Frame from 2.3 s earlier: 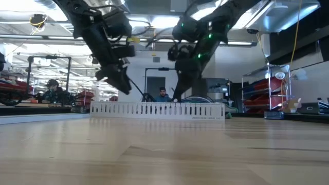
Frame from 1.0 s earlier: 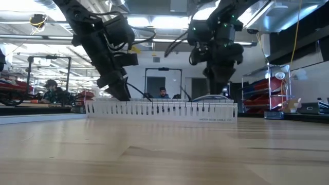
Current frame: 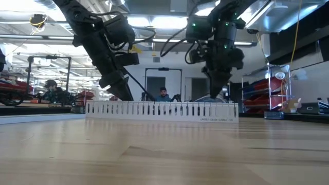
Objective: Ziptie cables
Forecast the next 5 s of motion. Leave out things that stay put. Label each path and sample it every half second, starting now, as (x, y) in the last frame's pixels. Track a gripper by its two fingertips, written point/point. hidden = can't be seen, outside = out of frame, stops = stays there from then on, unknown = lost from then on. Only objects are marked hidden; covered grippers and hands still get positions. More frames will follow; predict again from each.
bundle of black and white cables: (209, 103) (214, 98) (207, 107) stops
robot's left gripper: (132, 101)/(131, 104) (132, 101)/(131, 104) (132, 101)/(131, 104) (132, 101)/(131, 104) (130, 95)/(129, 98) (79, 84)/(82, 85) (49, 90)/(54, 89) (33, 114)/(42, 113) (38, 114)/(44, 115) (33, 114)/(40, 117) (25, 114)/(39, 115)
robot's right gripper: (213, 99)/(212, 99) (217, 85)/(217, 85) (211, 99)/(211, 99) (202, 105)/(202, 105) (201, 78)/(199, 82) (204, 87)/(200, 90) (209, 75)/(201, 78) (222, 76)/(209, 79) (216, 64)/(203, 69) stops

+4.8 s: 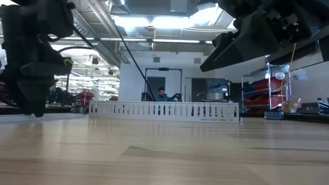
long white tray cover: (37, 118) (37, 118) (37, 118) (35, 118) (35, 118) (45, 117) (73, 112) (131, 127) (164, 131) stops
robot's left gripper: (27, 115)/(37, 117) (30, 112)/(46, 110) (34, 117)/(48, 119) (32, 112)/(46, 117) (15, 117)/(32, 122) (26, 125)/(32, 128) (87, 115)/(83, 111) (169, 127)/(171, 132) (200, 109)/(208, 114) (103, 81)/(91, 81) (3, 109)/outside
robot's right gripper: (216, 66)/(203, 70) (215, 65)/(203, 69) (214, 64)/(202, 68) (214, 64)/(202, 68) (215, 65)/(203, 69) (217, 66)/(204, 70) (232, 62)/(215, 72) (243, 56)/(224, 66) (241, 61)/(225, 70) (177, 56)/(172, 69) (99, 77)/(109, 83)

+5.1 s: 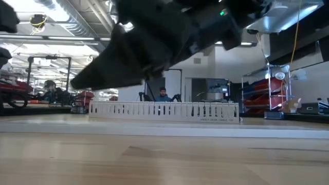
white slotted cable tray: (163, 111) (163, 111) (163, 111) (163, 111) (163, 111) (163, 111) (163, 111) (157, 111) (138, 111) (112, 111) (98, 111)
long white tray cover: (164, 131) (164, 131) (182, 131) (185, 130) (200, 128) (195, 104) (190, 101) (199, 91) (216, 78) (232, 69) (242, 53)
bundle of black and white cables: (206, 108) (206, 108) (206, 108) (206, 108) (206, 108) (206, 108) (206, 108) (202, 108) (188, 108) (169, 108) (157, 108)
robot's left gripper: outside (20, 125)/outside (43, 121)/(24, 122) (49, 120)/(29, 122) (52, 93)/(28, 86) (98, 75)/(95, 78) (115, 96)/(111, 100) (106, 115)/(104, 116) (72, 121)/(72, 121) (1, 129)/(1, 129) outside
robot's right gripper: (78, 84)/(93, 88) (57, 123)/(81, 119) (63, 138)/(87, 131) (68, 150)/(82, 143) (78, 128)/(89, 124) (94, 104)/(101, 101) (101, 106)/(105, 102) (103, 102)/(107, 99) (136, 96)/(137, 93) (156, 96)/(152, 92) (165, 76)/(162, 74)

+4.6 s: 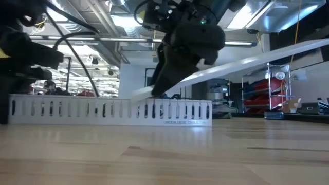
white slotted cable tray: (106, 111) (96, 110) (96, 110) (96, 110) (96, 110) (97, 111) (98, 111) stops
long white tray cover: (235, 67) (244, 49) (254, 58) (262, 62) (271, 72) (272, 73) (272, 73) (272, 73) (277, 76) (278, 73) (277, 82)
bundle of black and white cables: (166, 108) (155, 108) (155, 108) (155, 108) (155, 108) (156, 108) (158, 108) stops
robot's left gripper: outside outside (28, 64)/(14, 60) (99, 14)/(97, 4) (149, 53)/(150, 44) (162, 97)/(166, 97) (168, 93)/(170, 89) (169, 105)/(172, 103) (178, 107)/(182, 106) (182, 110)/(186, 110) (180, 112)/(183, 112)
robot's right gripper: (155, 94)/(152, 90) (168, 73)/(165, 71) (189, 90)/(182, 88) (195, 78)/(189, 80) (207, 92)/(200, 92) (207, 90)/(200, 90) (207, 90)/(200, 90) (208, 90)/(200, 91) (214, 96)/(207, 98) (216, 92)/(210, 95) (215, 91)/(208, 97)

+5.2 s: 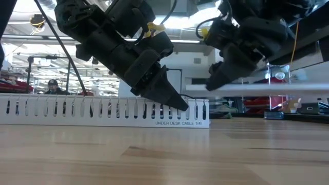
white slotted cable tray: (100, 111) (100, 111) (101, 111) (101, 111) (99, 111) (96, 111) (93, 111) stops
long white tray cover: (277, 89) (278, 97) (278, 98) (278, 99) (271, 109) (265, 111) (263, 111) (260, 110) (260, 105) stops
bundle of black and white cables: (160, 108) (160, 108) (160, 108) (160, 108) (159, 109) (155, 109) (151, 109) stops
robot's left gripper: (180, 112)/(183, 113) (181, 112)/(184, 112) (181, 112)/(184, 112) (181, 111)/(185, 111) (181, 111)/(184, 112) (179, 114)/(182, 114) (178, 110)/(181, 110) (173, 92)/(178, 90) (163, 112)/(167, 114) (160, 115)/(164, 117) (162, 114)/(166, 115)
robot's right gripper: (208, 88)/(201, 95) (211, 97)/(204, 103) (214, 99)/(208, 102) (216, 96)/(208, 103) (205, 106)/(199, 109) (197, 108)/(191, 110) (195, 107)/(189, 108) (198, 109)/(191, 110) (197, 106)/(189, 109) (188, 108)/(182, 111) (190, 98)/(181, 104)

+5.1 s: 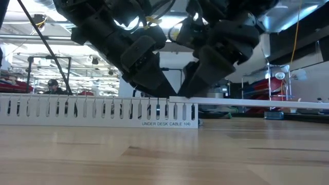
white slotted cable tray: (91, 111) (91, 111) (93, 111) (92, 111) (91, 111) (91, 111) (91, 111) (89, 111) (88, 111) (85, 111) (84, 111)
long white tray cover: (260, 103) (260, 103) (261, 103) (260, 104) (259, 105) (259, 105) (257, 105) (251, 107) (250, 106) (248, 106) (247, 105)
bundle of black and white cables: (149, 109) (149, 109) (150, 109) (149, 109) (148, 109) (149, 109) (149, 109) (148, 110) (146, 110) (144, 110) (142, 110)
robot's left gripper: (162, 114)/(166, 115) (162, 114)/(166, 115) (164, 113)/(169, 113) (164, 113)/(169, 113) (153, 93)/(155, 90) (153, 107)/(155, 106) (158, 105)/(160, 104) (158, 105)/(159, 105) (155, 107)/(157, 106) (155, 88)/(155, 82) (137, 86)/(139, 81)
robot's right gripper: (188, 95)/(178, 100) (190, 96)/(180, 101) (198, 93)/(187, 98) (193, 104)/(186, 107) (192, 105)/(185, 108) (193, 106)/(186, 109) (193, 106)/(186, 109) (181, 100)/(175, 104) (176, 104)/(171, 107) (176, 105)/(171, 108) (174, 104)/(171, 107)

